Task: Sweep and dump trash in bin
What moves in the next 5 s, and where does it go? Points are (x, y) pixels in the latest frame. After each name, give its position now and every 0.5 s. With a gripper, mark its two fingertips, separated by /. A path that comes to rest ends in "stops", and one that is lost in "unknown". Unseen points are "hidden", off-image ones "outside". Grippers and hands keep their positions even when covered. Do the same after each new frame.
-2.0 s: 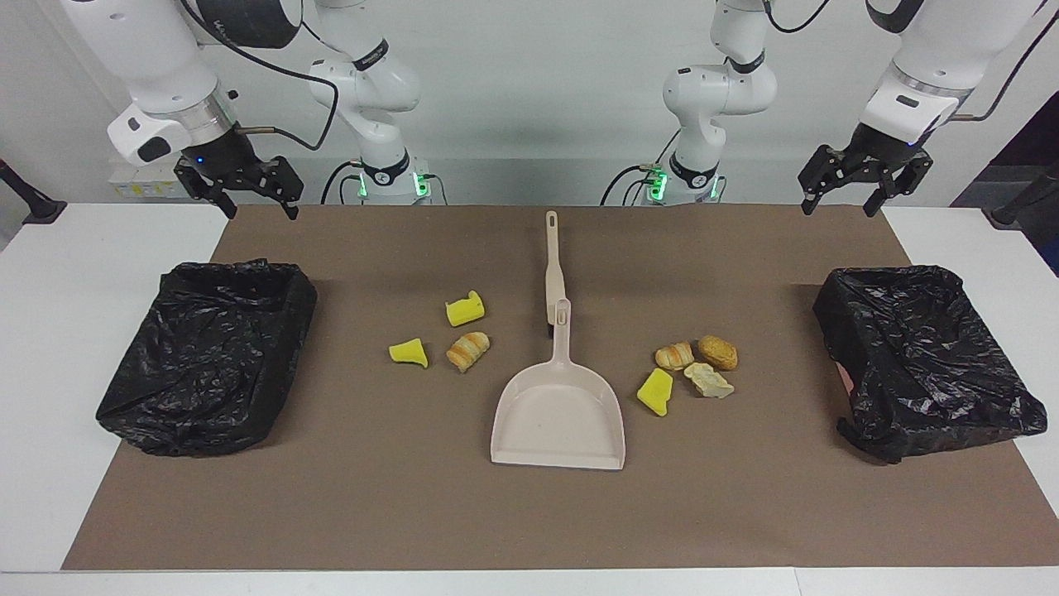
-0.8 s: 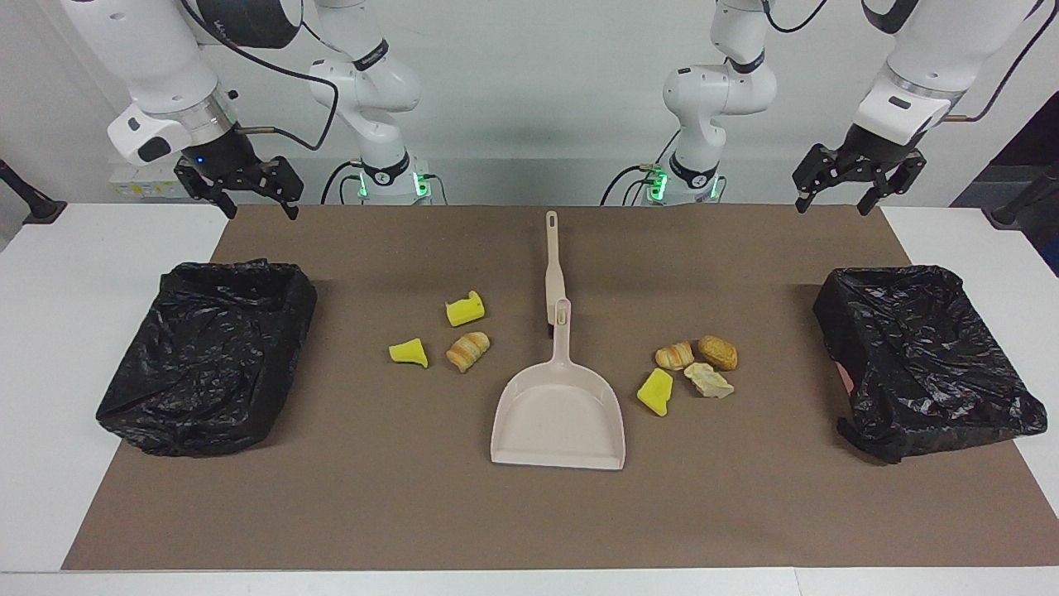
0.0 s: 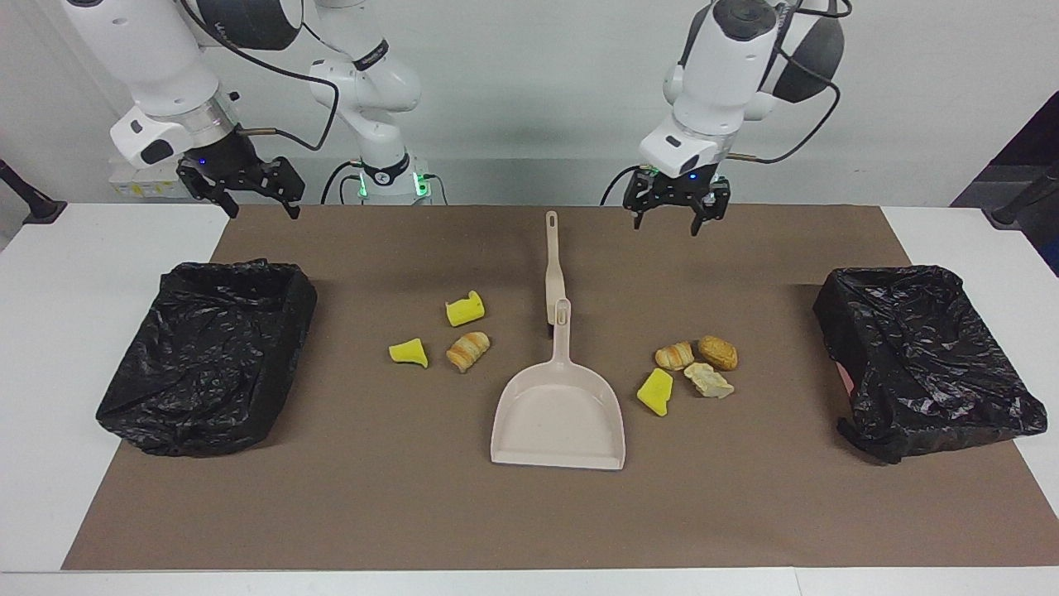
beige hand brush: (553, 275) (553, 275) (553, 275) (553, 275) (554, 276) (577, 278) (651, 282) (730, 311) (775, 336) (771, 343) (769, 343)
robot's left gripper: (639, 226)/(691, 232) (556, 236)/(600, 243) (535, 246)/(574, 253) (538, 247)/(575, 253) (546, 252)/(567, 255) (576, 254)/(588, 256) (645, 246)/(657, 247) (720, 272)/(733, 272) (757, 305)/(769, 304) stops
robot's right gripper: (237, 214)/(293, 215) (265, 219)/(323, 217) (341, 254)/(397, 251) (385, 263)/(440, 262) (383, 265)/(438, 264) (390, 269)/(445, 267) (444, 289)/(497, 289) (514, 308)/(563, 310) (539, 331)/(583, 333) (539, 336)/(573, 338) (550, 337)/(565, 338)

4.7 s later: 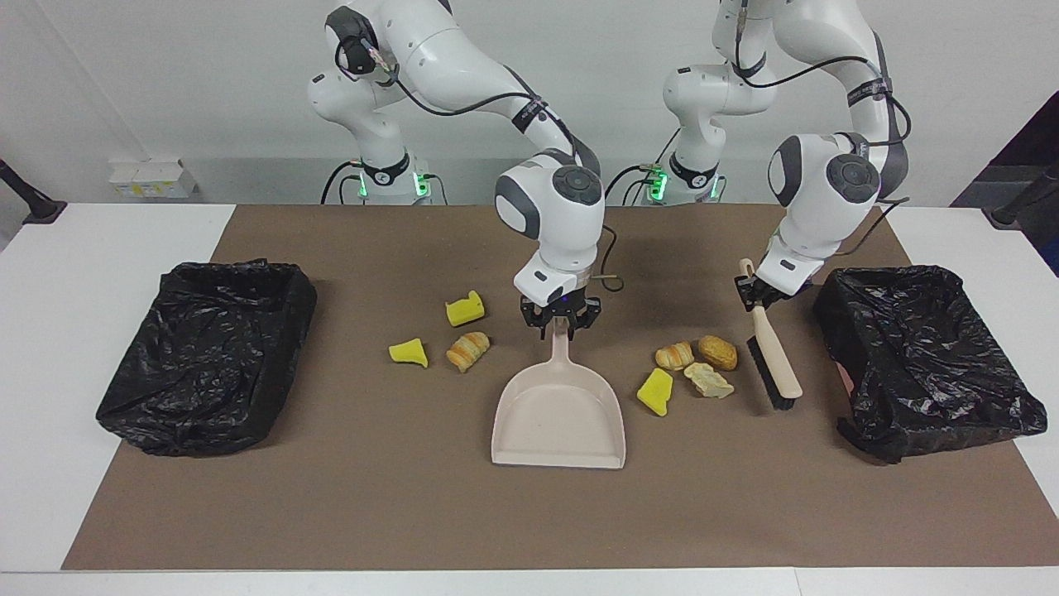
beige dustpan: (558, 409) (554, 407) (550, 404) (530, 381) (516, 363) (529, 368) (548, 369) stops
beige hand brush: (769, 343) (769, 343) (769, 343) (754, 340) (695, 336) (639, 330) (599, 318) (637, 329) (671, 351) (668, 371) (628, 357)
yellow sponge chunk: (655, 391) (655, 391) (655, 391) (655, 391) (649, 393) (614, 400) (611, 389) (626, 387) (630, 392) (620, 402) (600, 401)
small striped croissant: (673, 356) (673, 356) (673, 356) (670, 355) (644, 353) (589, 352) (549, 349) stops
brown oval bun: (717, 351) (717, 351) (717, 351) (711, 350) (669, 341) (611, 337) (576, 331) (573, 335) stops
pale crumpled scrap: (708, 381) (708, 381) (708, 381) (705, 381) (677, 379) (622, 375) (589, 364) (613, 361) (627, 363) (618, 369) (596, 370)
robot's left gripper: (750, 309)/(762, 308) (750, 309)/(762, 308) (750, 309)/(762, 308) (736, 308)/(748, 306) (676, 305)/(688, 303) (617, 298)/(628, 297) (580, 288)/(591, 287) (600, 284)/(612, 285) (668, 311)/(681, 312) (664, 336)/(677, 337) (609, 318)/(621, 319)
robot's right gripper: (542, 337)/(570, 338) (551, 336)/(567, 336) (508, 332)/(523, 327) (458, 342)/(467, 330) (446, 351)/(448, 336) (459, 370)/(458, 357) (476, 373)/(475, 360) stops

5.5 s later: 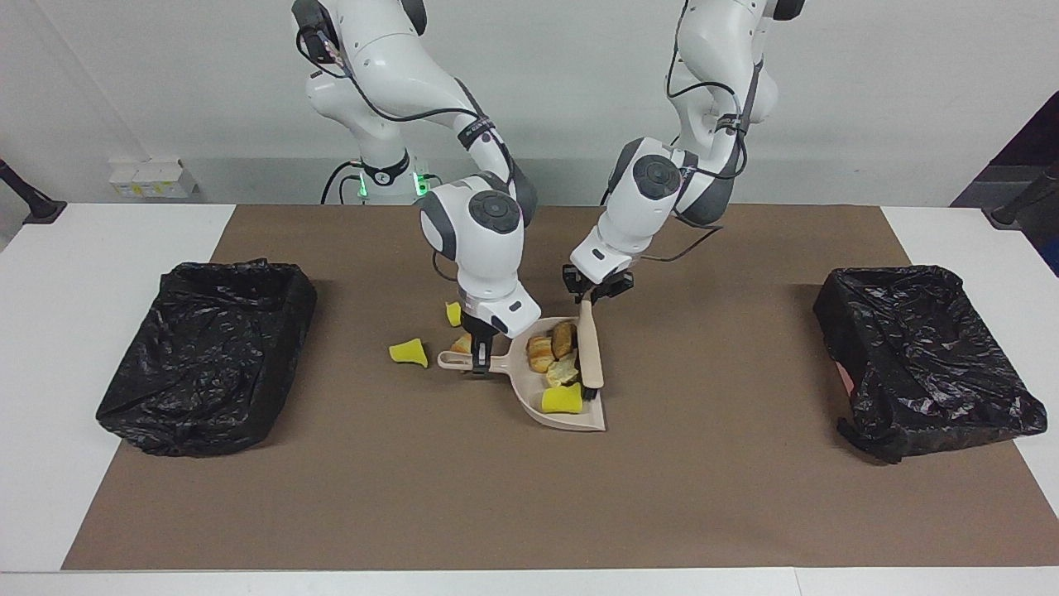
beige dustpan: (549, 371) (549, 372) (537, 369) (456, 357) (340, 339) (227, 317) (157, 306) (138, 309) (120, 303) (131, 296) (229, 311)
beige hand brush: (587, 338) (605, 331) (621, 301) (603, 280) (583, 278) stops
yellow sponge chunk: (561, 399) (572, 404) (559, 401) (473, 393) (352, 377) (235, 355) (164, 346) (152, 354) stops
small striped croissant: (539, 353) (543, 354) (533, 350) (455, 336) (343, 318) (235, 297) (176, 291) (190, 314) (240, 361) (240, 361) hidden
brown oval bun: (563, 338) (569, 339) (561, 335) (485, 321) (375, 304) (270, 285) (214, 282) (230, 302) (265, 296) (261, 296) hidden
pale crumpled scrap: (563, 371) (569, 374) (560, 369) (481, 357) (367, 340) (258, 321) (202, 319) (220, 340) (253, 320) (253, 320) hidden
robot's left gripper: (577, 302)/(589, 303) (594, 294)/(606, 295) (611, 259)/(623, 259) (582, 240)/(594, 239) (568, 243)/(579, 243) (568, 250)/(579, 249) (568, 251)/(579, 251) (566, 255)/(587, 254) (585, 273)/(627, 268) (650, 276)/(696, 273) (724, 283)/(773, 281)
robot's right gripper: (478, 373)/(478, 359) (476, 374)/(477, 361) (463, 370)/(465, 357) (370, 354)/(374, 339) (252, 343)/(257, 328) (122, 305)/(130, 290) (33, 276)/(44, 261) (38, 264)/(51, 250) (10, 249)/(22, 234) (21, 237)/(32, 221) (122, 275)/(132, 260)

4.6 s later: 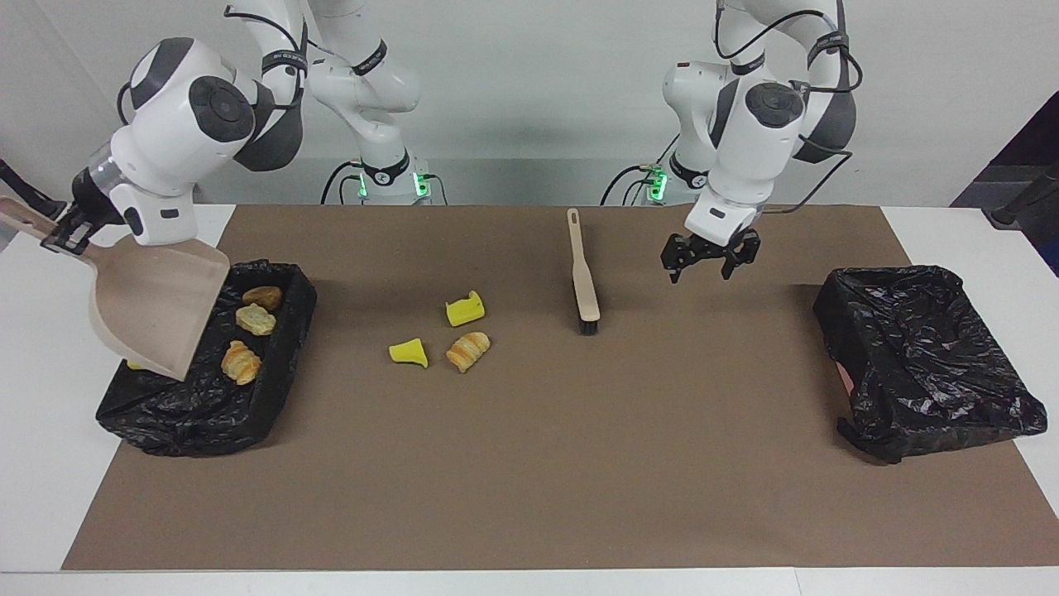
beige dustpan: (152, 298) (257, 317) (333, 342) (405, 381) (456, 385) (508, 398) (543, 422) stops
robot's left gripper: (675, 280)/(722, 276) (738, 277)/(788, 275) (768, 228)/(824, 226) (792, 224)/(848, 222) (792, 228)/(847, 226) (793, 234)/(850, 233) (794, 239)/(851, 238) (797, 278)/(855, 278) (775, 319)/(834, 321) (734, 337)/(794, 340) (717, 334)/(776, 338)
robot's right gripper: (45, 245)/(56, 229) (157, 283)/(167, 269) (245, 308)/(256, 295) (347, 323)/(362, 314) (433, 310)/(449, 306) (495, 317)/(511, 316) (527, 351)/(542, 350) (523, 349)/(558, 347) (527, 304)/(574, 299) (553, 259)/(596, 255) (553, 246)/(591, 241)

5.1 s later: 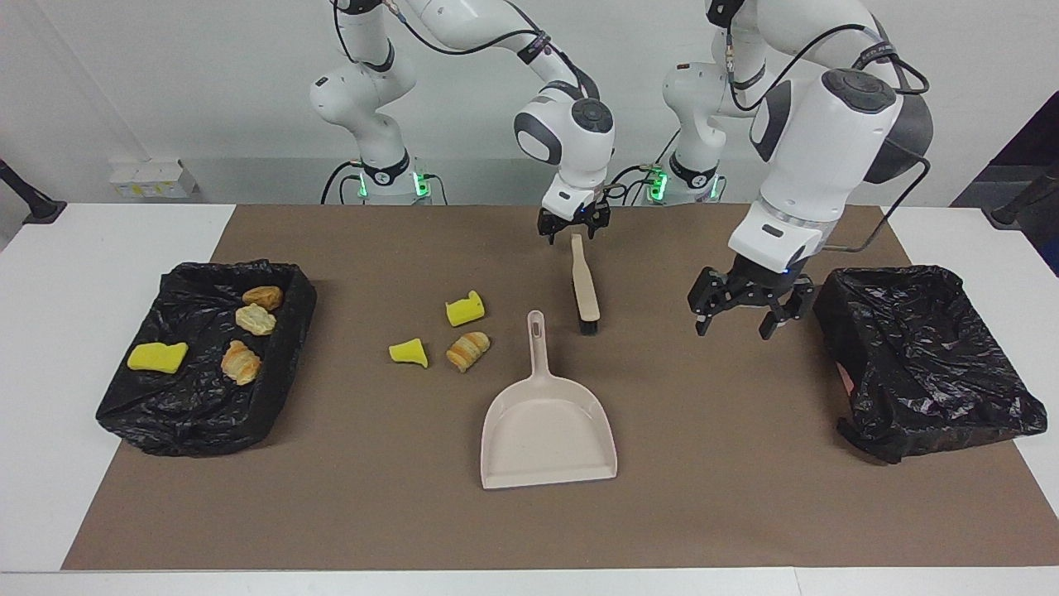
beige dustpan: (548, 425) (548, 425) (548, 425) (548, 425) (547, 426) (539, 428) (563, 407) (575, 377) (569, 335) (563, 312) (561, 311)
beige hand brush: (584, 280) (584, 280) hidden hidden (511, 240) (471, 252) (407, 283) (374, 307) (388, 322) (417, 331) (486, 318)
small yellow sponge wedge: (409, 351) (409, 351) (409, 351) (409, 351) (409, 351) (409, 351) (409, 351) (412, 351) (419, 352) (446, 359) (519, 351)
striped bread roll: (468, 349) (468, 349) (468, 349) (468, 349) (468, 349) (468, 349) (468, 349) (468, 349) (468, 349) (481, 348) (539, 328)
robot's left gripper: (706, 332)/(765, 335) (640, 338)/(696, 341) (573, 356)/(625, 361) (504, 349)/(551, 353) (514, 349)/(557, 352) (536, 353)/(552, 355) (598, 356)/(613, 365) (653, 318)/(662, 331) (637, 290)/(643, 303) (625, 278)/(630, 290) (623, 277)/(629, 289)
robot's right gripper: (552, 243)/(589, 239) (560, 239)/(583, 236) (571, 243)/(582, 241) (540, 215)/(551, 215) (507, 201)/(518, 202) (473, 210)/(485, 212) (411, 237)/(423, 240) (355, 263)/(368, 265) (369, 280)/(382, 280) (413, 292)/(424, 291) (474, 285)/(486, 282)

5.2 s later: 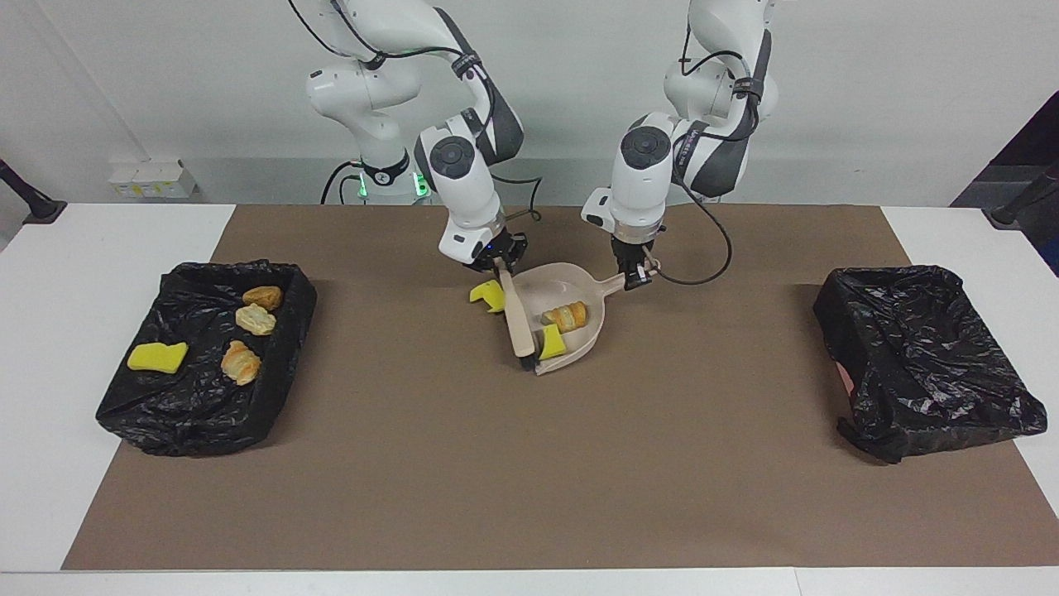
beige dustpan: (561, 311) (561, 311) (564, 301) (566, 295) (570, 300) (579, 311) (609, 331) (649, 340) (767, 344) (915, 334) (976, 323)
beige hand brush: (515, 310) (530, 294) (482, 291) (468, 292) (509, 294) (553, 292) (531, 281) (532, 276) (555, 260) stops
yellow notched sponge piece: (488, 295) (493, 295) (493, 295) (500, 294) (530, 289) (571, 283) (573, 308) (608, 322) (719, 338) (863, 335) (920, 320)
small yellow sponge wedge: (551, 343) (560, 333) (555, 323) (551, 318) (560, 318) (576, 319) (579, 339) (622, 352) (752, 368) (914, 359) (978, 348)
striped bread roll: (566, 316) (574, 310) (575, 302) (576, 298) (581, 301) (592, 307) (614, 324) (651, 331) (760, 330) (898, 318) (963, 310)
robot's left gripper: (623, 278)/(629, 289) (624, 278)/(629, 290) (629, 279)/(632, 292) (631, 275)/(634, 288) (631, 275)/(634, 288) (644, 280)/(650, 292) (663, 285)/(672, 296) (691, 286)/(703, 296) (779, 270)/(796, 278) (910, 250)/(929, 255) (1008, 236)/(1030, 242)
robot's right gripper: (497, 276)/(508, 272) (509, 250)/(521, 246) (454, 252)/(466, 250) (448, 251)/(459, 249) (514, 253)/(525, 252) (545, 252)/(556, 249) (518, 239)/(530, 237) (517, 237)/(529, 235) (546, 220)/(557, 219) (552, 223)/(567, 224) (529, 230)/(571, 231)

